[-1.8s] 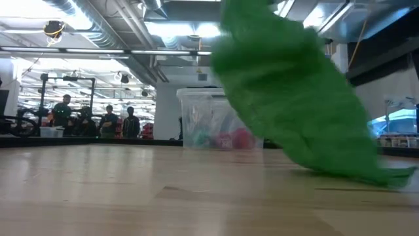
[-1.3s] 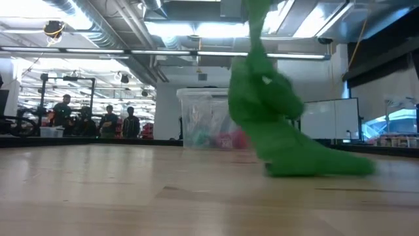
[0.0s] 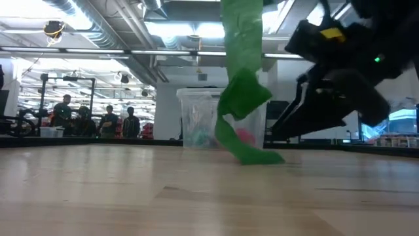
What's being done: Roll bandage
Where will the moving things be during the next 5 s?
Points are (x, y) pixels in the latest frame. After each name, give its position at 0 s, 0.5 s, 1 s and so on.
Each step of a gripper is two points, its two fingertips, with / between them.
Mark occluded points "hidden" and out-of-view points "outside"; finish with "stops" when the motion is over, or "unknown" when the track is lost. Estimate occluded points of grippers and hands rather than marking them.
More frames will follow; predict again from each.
green bandage: (244, 82) (246, 77) (245, 79) (232, 101) (240, 91) (247, 81) (246, 79) (289, 71) (329, 68) (346, 56) (363, 43)
robot's left gripper: outside outside outside outside outside outside outside outside outside outside (223, 7)/(223, 7)
robot's right gripper: (275, 132)/(274, 128) (256, 155)/(257, 153) (290, 163)/(288, 160) (322, 24)/(311, 42) outside outside outside outside outside outside outside

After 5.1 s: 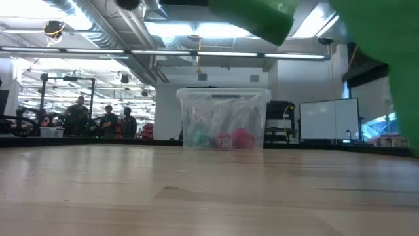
green bandage: (367, 41) (378, 85) (361, 82) (332, 84) (310, 92) (301, 108) (295, 107) (285, 106) (271, 108) (264, 109) (262, 111)
robot's left gripper: (221, 6)/(221, 6) outside outside outside outside outside outside outside (194, 3)/(194, 4) (179, 17)/(179, 17) (186, 21)/(186, 21)
robot's right gripper: outside outside outside (245, 19)/(244, 21) outside/(247, 22) outside/(288, 20) outside/(299, 18) (276, 24)/(283, 43) (264, 28)/(274, 46) (289, 22)/(289, 41) (250, 57)/(246, 65)

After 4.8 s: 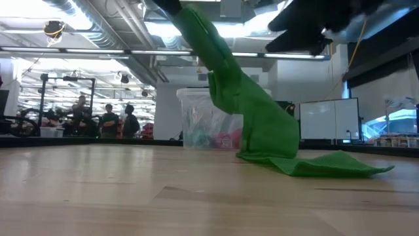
green bandage: (262, 110) (262, 111) (252, 101) (245, 95) (245, 94) (245, 94) (277, 101) (300, 108) (295, 109) (285, 108) (285, 111)
robot's left gripper: (182, 20)/(182, 20) (189, 20)/(189, 20) (178, 8)/(178, 8) (179, 10)/(179, 10) (179, 10)/(179, 10) (179, 8)/(179, 8) outside outside outside outside outside
robot's right gripper: (268, 28)/(266, 48) (224, 108)/(227, 98) (300, 75)/(299, 61) (268, 84)/(271, 88) (255, 116)/(266, 108) (259, 120)/(263, 118) (277, 88)/(277, 88) (295, 48)/(295, 50) outside outside outside

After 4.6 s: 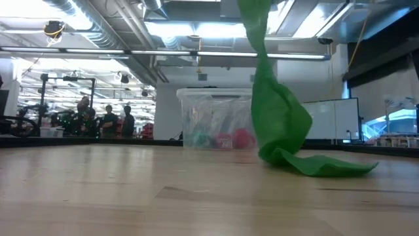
green bandage: (283, 108) (285, 111) (293, 111) (291, 110) (273, 91) (259, 75) (264, 71) (281, 71) (322, 79) (262, 69) (260, 81)

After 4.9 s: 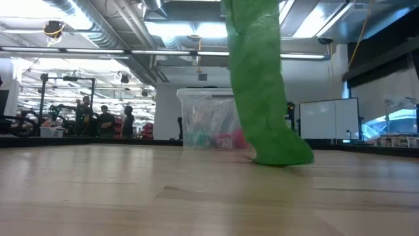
green bandage: (262, 82) (253, 79) (244, 76) (240, 75) (238, 75) (241, 75) (258, 78) (282, 81) (301, 84) (313, 80) (332, 77)

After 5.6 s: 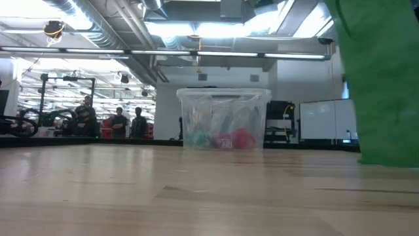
green bandage: (381, 75) (373, 77) (373, 79) hidden hidden (228, 10) (281, 9) (323, 25) (268, 29) (246, 47) (227, 60)

